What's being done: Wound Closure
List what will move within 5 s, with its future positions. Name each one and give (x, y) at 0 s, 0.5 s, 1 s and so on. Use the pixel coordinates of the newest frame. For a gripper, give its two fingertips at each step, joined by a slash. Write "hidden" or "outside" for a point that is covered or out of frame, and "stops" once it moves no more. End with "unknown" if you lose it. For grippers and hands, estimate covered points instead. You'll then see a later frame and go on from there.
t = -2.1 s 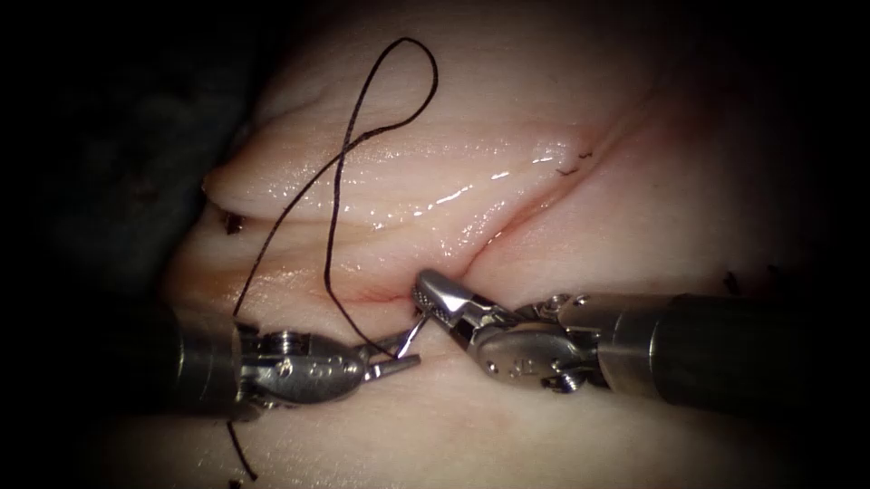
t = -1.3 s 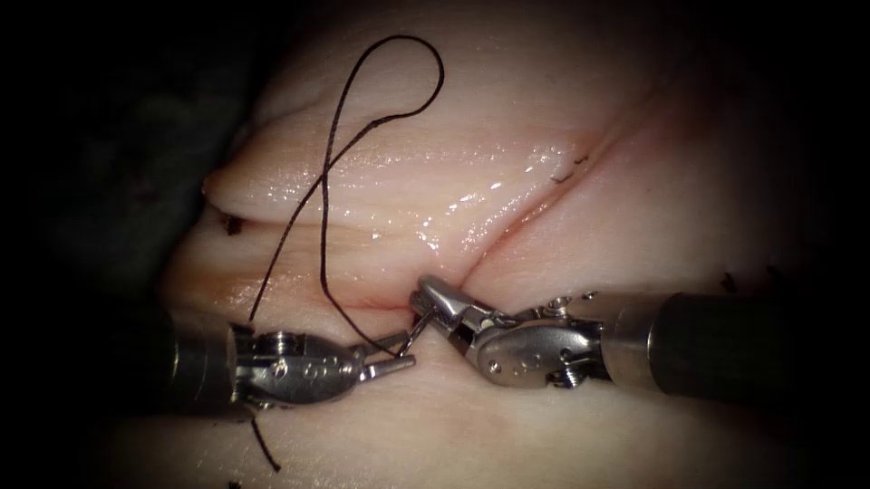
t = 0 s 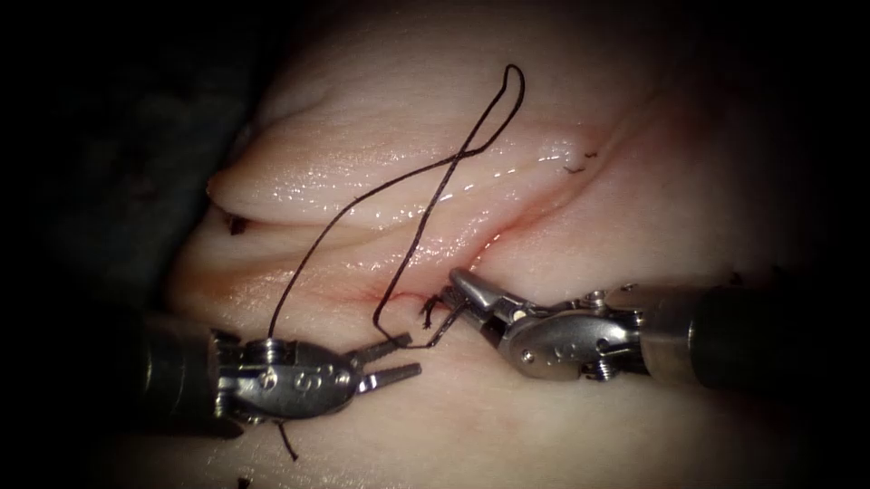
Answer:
curved suture needle: (453, 314) (477, 284) (485, 276) (488, 275) (488, 280) (491, 274) (498, 249) (502, 229) (497, 225) (495, 217) (486, 228)
black suture thread: (397, 230) (411, 203) (417, 198) (419, 200) (422, 208) (425, 206) (429, 200) (430, 192) (422, 177) (420, 163) (415, 161)
left gripper: (411, 338)/(420, 369) (435, 309)/(445, 340) (461, 311)/(470, 338) (481, 319)/(487, 343) (473, 321)/(479, 344) (467, 321)/(473, 343) (468, 318)/(474, 340) (467, 316)/(473, 340) (459, 322)/(466, 345) (457, 320)/(464, 345) (452, 320)/(459, 344)
right gripper: (453, 273)/(443, 292) (474, 244)/(462, 264) (482, 231)/(470, 251) (485, 225)/(473, 246) (486, 230)/(474, 251) (488, 224)/(475, 244) (492, 200)/(479, 222) (495, 181)/(482, 203) (493, 172)/(482, 193) (495, 155)/(483, 179) (482, 168)/(471, 192)

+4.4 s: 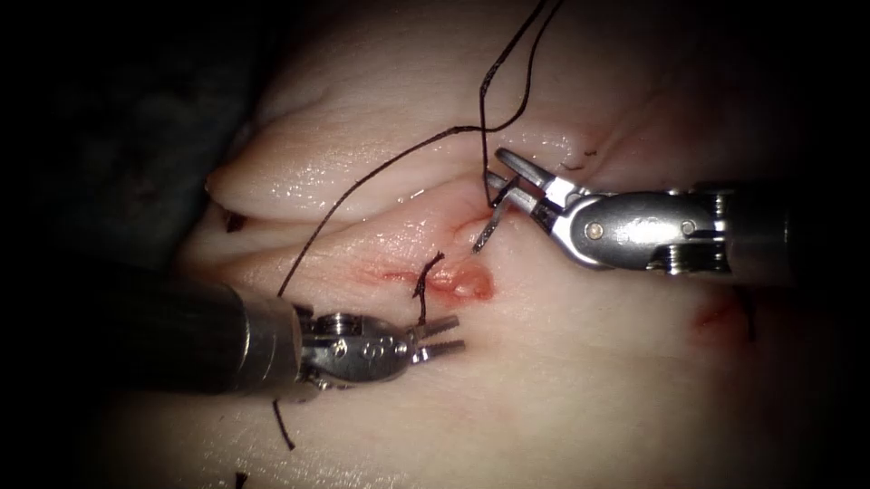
curved suture needle: (496, 215) (488, 225) (480, 236) (472, 247) (470, 247) (465, 257) (453, 297) (446, 320) (447, 312) (440, 331) (434, 349)
black suture thread: (421, 163) (416, 162) (411, 160) (406, 159) (409, 158) (409, 159) (403, 164) (399, 165) (395, 163) (391, 165) (387, 167)
left gripper: (458, 321)/(465, 345) (453, 320)/(460, 345) (448, 320)/(455, 344) (443, 319)/(450, 344) (443, 325)/(451, 349) (443, 327)/(453, 352) (438, 340)/(444, 353) (436, 334)/(443, 347) (439, 327)/(445, 342) (432, 331)/(438, 345) (426, 336)/(431, 349)
right gripper: (498, 152)/(485, 177) (485, 166)/(473, 189) (472, 179)/(461, 202) (459, 193)/(449, 215) (459, 179)/(451, 201) (454, 187)/(447, 209) (435, 229)/(430, 249) (428, 248)/(422, 274) (443, 210)/(432, 258) (431, 244)/(423, 276) (419, 277)/(415, 295)

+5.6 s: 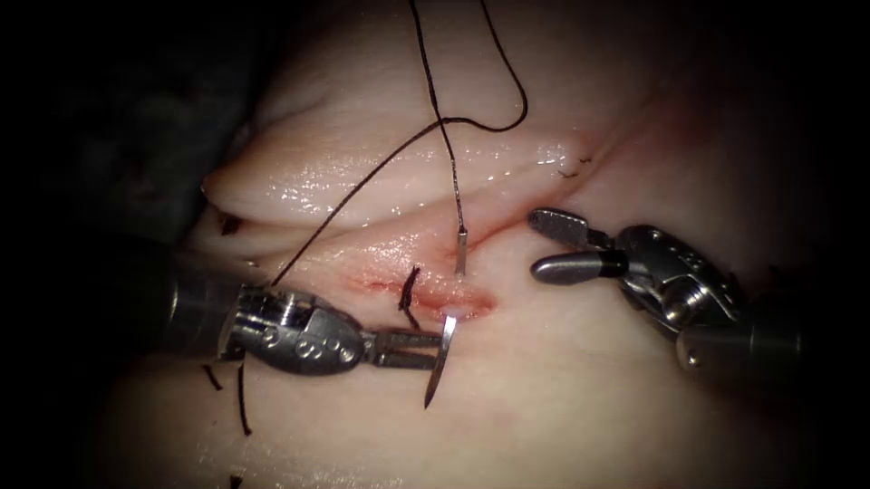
curved suture needle: (451, 318) (451, 316) (449, 303) (446, 308) (452, 354) (464, 389) (477, 403) (487, 360) (497, 316) (505, 293) (511, 302)
black suture thread: (398, 162) (400, 162) (400, 158) (394, 162) (389, 187) (392, 216) (394, 236) (402, 240) (410, 244) stops
left gripper: (442, 341)/(436, 363) (449, 346)/(434, 382) (457, 345)/(445, 376) (464, 362)/(458, 384) (469, 403)/(467, 430) (482, 434)/(480, 462) (495, 466)/(487, 487) (508, 423)/(502, 447) (522, 380)/(517, 404) (532, 358)/(527, 382) (535, 365)/(528, 388)
right gripper: (529, 217)/(530, 270) (523, 223)/(524, 278) (517, 233)/(519, 289) (512, 259)/(512, 297) (517, 291)/(514, 302) (522, 309)/(520, 319) (517, 334)/(514, 345) (521, 312)/(521, 335) (526, 290)/(528, 325) (522, 271)/(526, 312) (504, 255)/(509, 293)

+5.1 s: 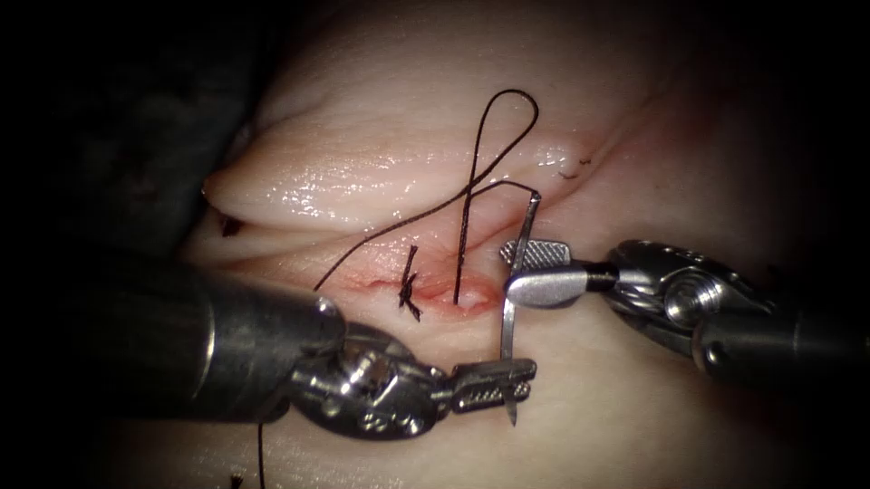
curved suture needle: (513, 304) (522, 299) (532, 293) (532, 294) (525, 299) (504, 309) (505, 297) (494, 276) (477, 263) (472, 265) (465, 276)
left gripper: (536, 367)/(529, 390) (503, 367)/(499, 389) (470, 368)/(469, 387) (449, 333)/(450, 350) (439, 298)/(440, 312) (452, 292)/(453, 304) (439, 289)/(439, 298) (436, 297)/(436, 307) (437, 304)/(437, 315) (438, 302)/(437, 323) (436, 298)/(436, 332)
right gripper: (500, 251)/(506, 289) (507, 243)/(508, 272) (514, 234)/(511, 255) (517, 230)/(512, 250) (514, 230)/(509, 251) (495, 237)/(488, 258) (500, 225)/(490, 249) (493, 203)/(481, 227) (480, 184)/(468, 209) (477, 187)/(464, 211) (472, 194)/(459, 218)

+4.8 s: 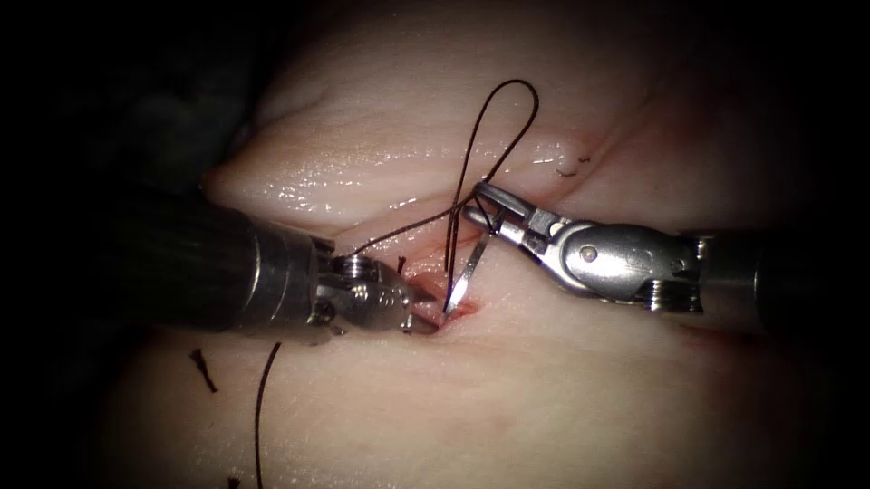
curved suture needle: (472, 265) (457, 287) (448, 297) (448, 299) (452, 295) (453, 292) (454, 289) (451, 289) (447, 291) (447, 298) (446, 312)
black suture thread: (406, 251) (404, 255) (402, 259) (403, 261) (404, 259) (404, 258) (404, 256) (402, 255) (399, 257) (397, 261) (396, 268)
left gripper: (436, 297)/(436, 330) (438, 300)/(437, 336) (435, 309)/(434, 341) (425, 329)/(427, 349) (426, 352)/(429, 367) (423, 348)/(425, 363) (422, 351)/(425, 365) (422, 355)/(425, 368) (420, 357)/(422, 369) (418, 360)/(420, 371) (414, 366)/(416, 377)
right gripper: (477, 186)/(464, 211) (460, 206)/(449, 230) (445, 221)/(437, 246) (446, 225)/(437, 250) (452, 219)/(441, 242) (454, 215)/(443, 238) (454, 212)/(443, 235) (452, 208)/(442, 230) (443, 208)/(434, 230) (436, 215)/(427, 237) (432, 230)/(424, 252)

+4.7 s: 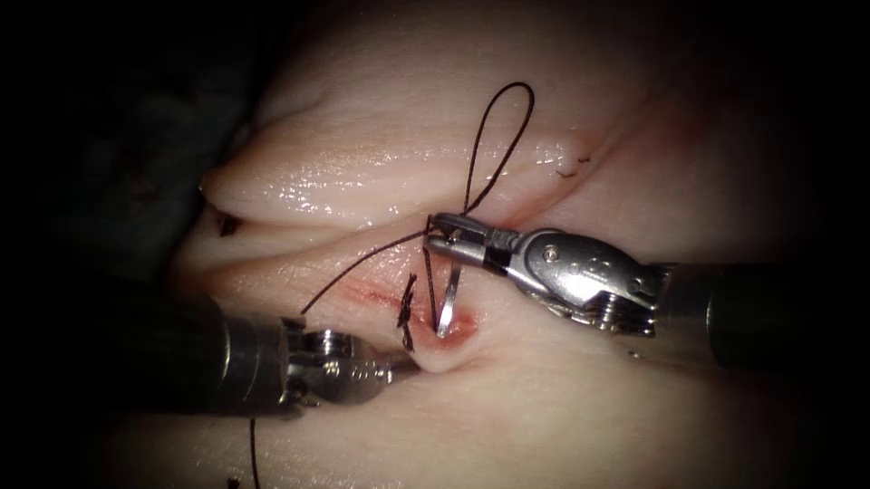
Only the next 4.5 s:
curved suture needle: (447, 302) (445, 320) (442, 337) (439, 353) (440, 363) (440, 365) (434, 401) (453, 403) (458, 336) (459, 308)
black suture thread: (397, 262) (395, 271) (394, 281) (392, 291) (389, 300) (386, 302) (384, 299) (389, 287) (399, 260) (404, 249)
left gripper: (417, 361)/(420, 372) (412, 370)/(414, 380) (405, 377)/(407, 388) (394, 381)/(395, 394) (387, 386)/(389, 399) (386, 389)/(388, 402) (381, 379)/(382, 391) (389, 368)/(389, 380) (422, 366)/(423, 397) (453, 353)/(451, 408)
right gripper: (434, 219)/(426, 240) (431, 238)/(422, 260) (426, 258)/(418, 279) (417, 278)/(408, 299) (409, 305)/(404, 320) (406, 317)/(400, 329) (396, 362)/(391, 374) (398, 342)/(396, 376) (474, 283)/(474, 317) (519, 254)/(521, 289)

